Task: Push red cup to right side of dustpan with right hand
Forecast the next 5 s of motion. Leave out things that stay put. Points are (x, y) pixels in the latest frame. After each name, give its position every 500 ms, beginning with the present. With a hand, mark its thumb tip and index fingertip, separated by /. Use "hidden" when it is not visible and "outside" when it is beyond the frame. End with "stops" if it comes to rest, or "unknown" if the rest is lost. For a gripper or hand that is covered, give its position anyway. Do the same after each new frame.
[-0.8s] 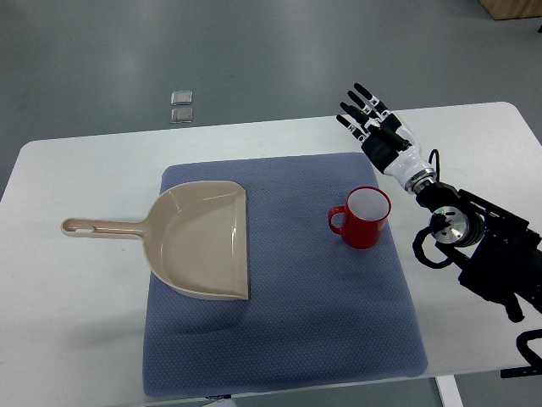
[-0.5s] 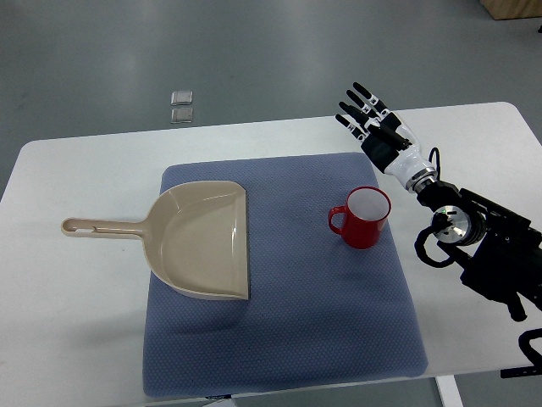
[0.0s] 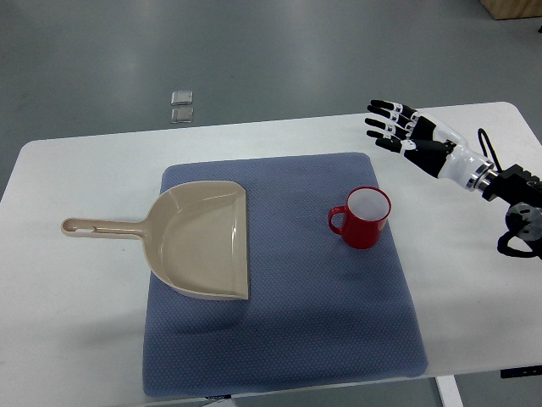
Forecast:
red cup: (363, 218) (363, 218) (363, 218) (359, 220) (349, 224) (342, 224) (343, 225) (344, 229) (338, 234) (320, 238) (301, 243)
right robot hand: (376, 142)/(371, 102) (412, 186)/(400, 143) (390, 212)/(375, 167) (375, 227)/(360, 181) (356, 235)/(343, 189) (345, 234)/(333, 189) (343, 233)/(331, 188) (341, 238)/(328, 193) (332, 245)/(319, 201) (313, 251)/(300, 205) (288, 259)/(278, 211)

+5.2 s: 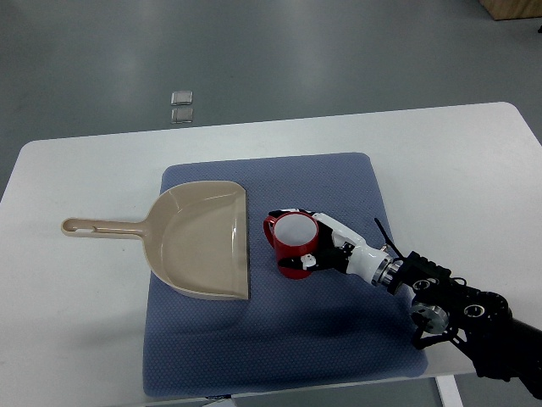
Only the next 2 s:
red cup: (294, 245) (268, 248) (272, 247) (277, 248) (281, 251)
right robot hand: (278, 263)/(268, 214) (257, 259)/(247, 209) (258, 257)/(248, 207) (265, 253)/(252, 203) (279, 240)/(265, 189)

